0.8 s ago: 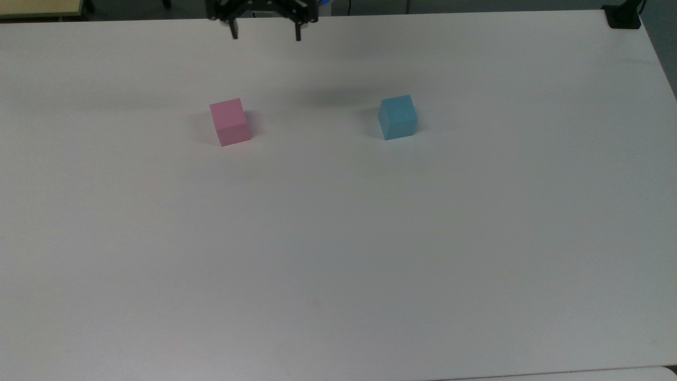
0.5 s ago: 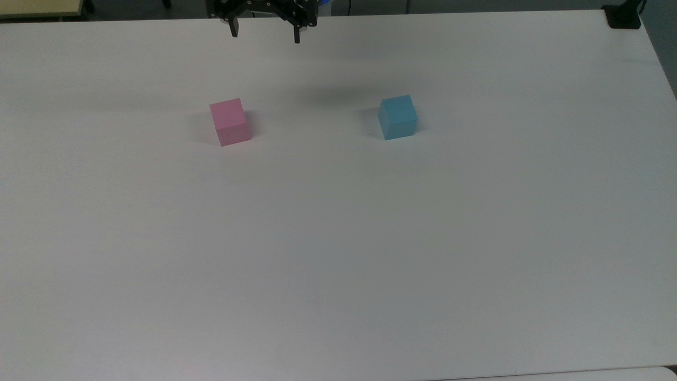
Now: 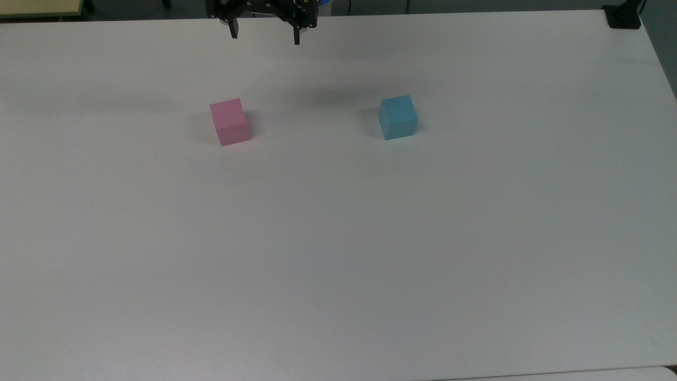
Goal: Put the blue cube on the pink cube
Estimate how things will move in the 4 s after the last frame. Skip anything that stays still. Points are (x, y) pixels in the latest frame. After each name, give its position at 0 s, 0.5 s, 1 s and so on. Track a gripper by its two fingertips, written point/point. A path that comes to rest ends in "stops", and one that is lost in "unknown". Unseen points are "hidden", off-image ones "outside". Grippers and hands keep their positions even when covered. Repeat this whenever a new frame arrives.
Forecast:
blue cube: (398, 117) (398, 117) (398, 117) (398, 117) (398, 116) (326, 77) (239, 95) (220, 108) (217, 106)
gripper: (239, 35)/(295, 41) (248, 42)/(303, 47) (319, 63)/(372, 61) (387, 125)/(429, 118) (387, 123)/(411, 118) (307, 78)/(338, 74) (215, 93)/(245, 90) (206, 113)/(235, 111) (204, 108)/(232, 106)

